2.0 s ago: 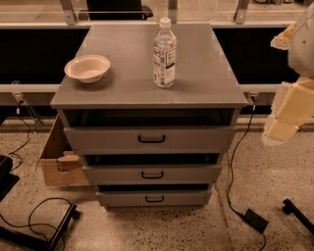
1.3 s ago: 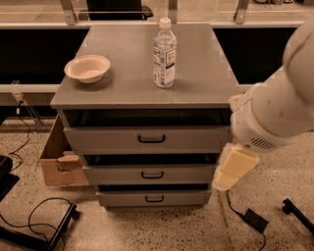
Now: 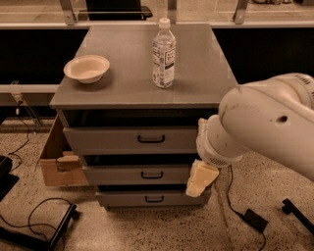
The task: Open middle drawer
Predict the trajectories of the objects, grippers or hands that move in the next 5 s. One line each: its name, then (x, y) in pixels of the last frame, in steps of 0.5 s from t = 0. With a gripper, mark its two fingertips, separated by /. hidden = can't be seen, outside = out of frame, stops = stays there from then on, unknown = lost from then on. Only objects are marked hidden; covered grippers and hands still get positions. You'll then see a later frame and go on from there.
robot gripper: (201, 122)/(192, 194) (189, 144)/(184, 208) (183, 162)/(180, 217) (180, 163)/(179, 212) (177, 162)/(177, 206) (177, 163)/(177, 207) (178, 167)/(178, 210) (178, 169)/(178, 210) (176, 166)/(176, 205) (175, 163)/(175, 200) (178, 168)/(178, 194)

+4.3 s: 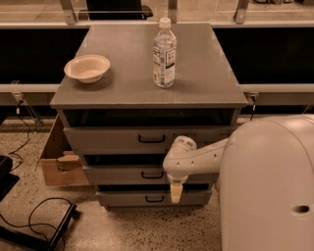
gray drawer with black handle: (152, 172) (152, 173) (152, 176) (152, 178) (152, 179) (152, 179) (152, 177) (152, 177) (152, 177) (152, 185) (152, 192)
robot gripper: (175, 164)/(175, 201) (177, 165)/(177, 196) (180, 173)/(181, 189) (182, 175)/(182, 187) (182, 176)/(182, 189) (182, 176)/(181, 192) (179, 168)/(178, 207) (179, 170)/(177, 209) (179, 176)/(176, 214) (179, 189)/(178, 216) (180, 202)/(180, 218)

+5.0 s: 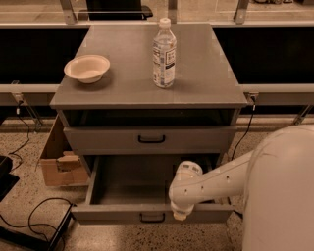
gray drawer with black handle: (152, 192) (152, 195) (152, 195) (152, 199) (152, 201) (152, 204) (152, 206) (152, 207) (152, 209) (152, 211) (152, 212)
robot gripper: (180, 202)/(180, 218) (181, 208)/(180, 226) (182, 212)/(182, 225) (181, 219)/(181, 233) (182, 224)/(181, 238) (183, 229)/(183, 242) (184, 232)/(184, 245) (184, 233)/(184, 246) outside outside outside

